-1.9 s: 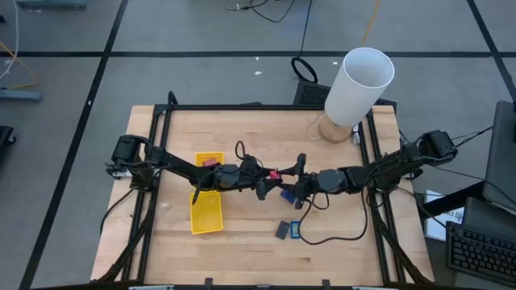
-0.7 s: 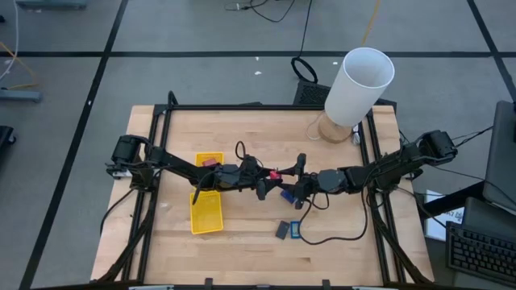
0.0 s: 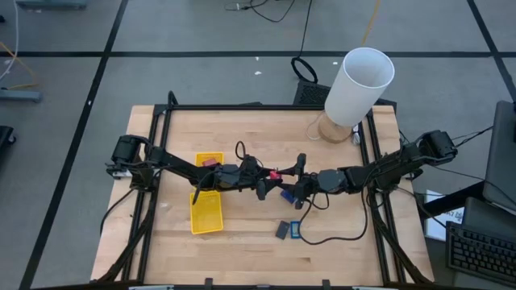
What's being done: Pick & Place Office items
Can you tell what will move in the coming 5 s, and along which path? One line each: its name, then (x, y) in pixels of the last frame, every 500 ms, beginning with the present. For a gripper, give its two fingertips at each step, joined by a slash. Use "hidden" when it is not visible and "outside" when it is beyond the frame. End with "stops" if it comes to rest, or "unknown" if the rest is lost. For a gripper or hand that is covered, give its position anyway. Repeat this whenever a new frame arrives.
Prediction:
pink-red sharpener: (275, 176) (275, 176) (275, 176) (276, 175) (267, 170) (250, 168) (223, 171) (206, 173) (205, 176) (206, 180) (206, 181)
robot's left gripper: (276, 171)/(282, 179) (277, 172)/(281, 178) (278, 173)/(281, 178) (278, 174)/(281, 178) (276, 175)/(278, 180) (248, 160)/(253, 165) (212, 171)/(217, 174) (208, 173)/(212, 178) stops
robot's right gripper: (275, 183)/(276, 173) (275, 183)/(276, 173) (275, 183)/(276, 173) (275, 184)/(276, 171) (276, 182)/(278, 167) (284, 184)/(285, 169) stops

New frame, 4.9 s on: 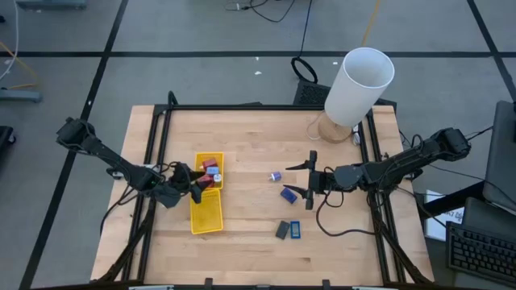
robot's left gripper: (206, 173)/(212, 180) (211, 168)/(213, 179) (207, 154)/(210, 166) stops
robot's right gripper: (284, 184)/(285, 169) (282, 185)/(284, 169) (273, 184)/(274, 169) (273, 183)/(273, 170) (274, 188)/(274, 176) (274, 184)/(275, 174) (275, 183)/(275, 176) stops

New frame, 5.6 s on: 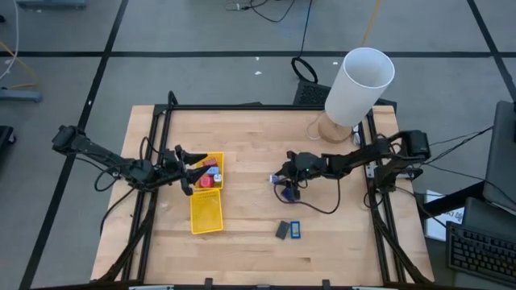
blue and white cylinder: (275, 179) (272, 184) (270, 187) (270, 190) (271, 195) (271, 195) (271, 193) (270, 191) (270, 190) (268, 189) (260, 183)
robot's left gripper: (208, 155)/(211, 166) (214, 161)/(216, 171) (229, 179)/(230, 191) (253, 177)/(255, 191) (262, 182)/(263, 195) (267, 185)/(268, 200) (268, 183)/(269, 196) (273, 183)/(275, 196) (272, 183)/(274, 197) (272, 183)/(273, 192) (265, 179)/(267, 188)
robot's right gripper: (274, 183)/(274, 176) (271, 189)/(270, 182) (270, 192)/(269, 184) (271, 196)/(269, 188) (273, 200)/(270, 192) (272, 199)/(270, 191) (270, 195)/(269, 186) (270, 195)/(269, 187) (270, 195)/(268, 186) (270, 195)/(269, 186) (270, 194)/(268, 179)

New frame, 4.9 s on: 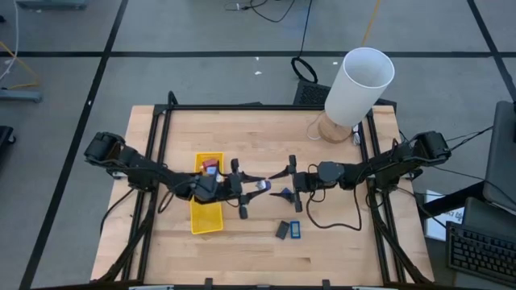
blue and white cylinder: (264, 184) (246, 175) (223, 165) (212, 159) (213, 157) (214, 157) (218, 164) stops
robot's left gripper: (265, 180)/(267, 188) (256, 176)/(258, 184) (219, 156)/(223, 162) (211, 154)/(215, 158) (210, 152)/(217, 158) (214, 156)/(220, 162) (219, 161)/(222, 166) (221, 167)/(221, 173) (219, 170)/(219, 177) stops
robot's right gripper: (269, 193)/(268, 179) (275, 192)/(274, 177) (283, 186)/(282, 172) (283, 185)/(282, 171) (283, 185)/(282, 170) (283, 185)/(282, 171) (283, 185)/(282, 171) (290, 203)/(286, 190) (283, 213)/(282, 198) (287, 207)/(291, 193) (287, 203)/(290, 193)

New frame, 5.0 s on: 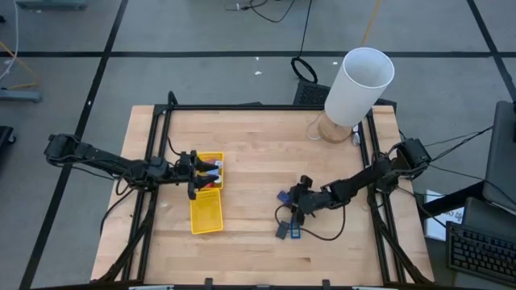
dark blue rectangular box: (285, 197) (286, 198) (280, 185) (277, 178) (277, 180) (277, 179) (277, 178) (273, 176) (259, 175) (228, 188) (213, 215)
robot's left gripper: (219, 168)/(219, 177) (219, 168)/(219, 176) (221, 171)/(222, 177) (250, 173)/(252, 183) (272, 175)/(276, 187) (273, 173)/(277, 182) (274, 175)/(276, 179) (274, 174)/(275, 177) (257, 173)/(257, 176) (224, 186)/(224, 190) (210, 214)/(209, 217)
robot's right gripper: (287, 203)/(290, 193) (286, 202)/(287, 194) (279, 188)/(280, 180) (277, 181)/(279, 172) (277, 182)/(279, 174) (277, 182)/(279, 174) (277, 182)/(279, 174) (277, 183)/(279, 172) (292, 181)/(295, 167) (304, 173)/(306, 160) (305, 171)/(306, 159)

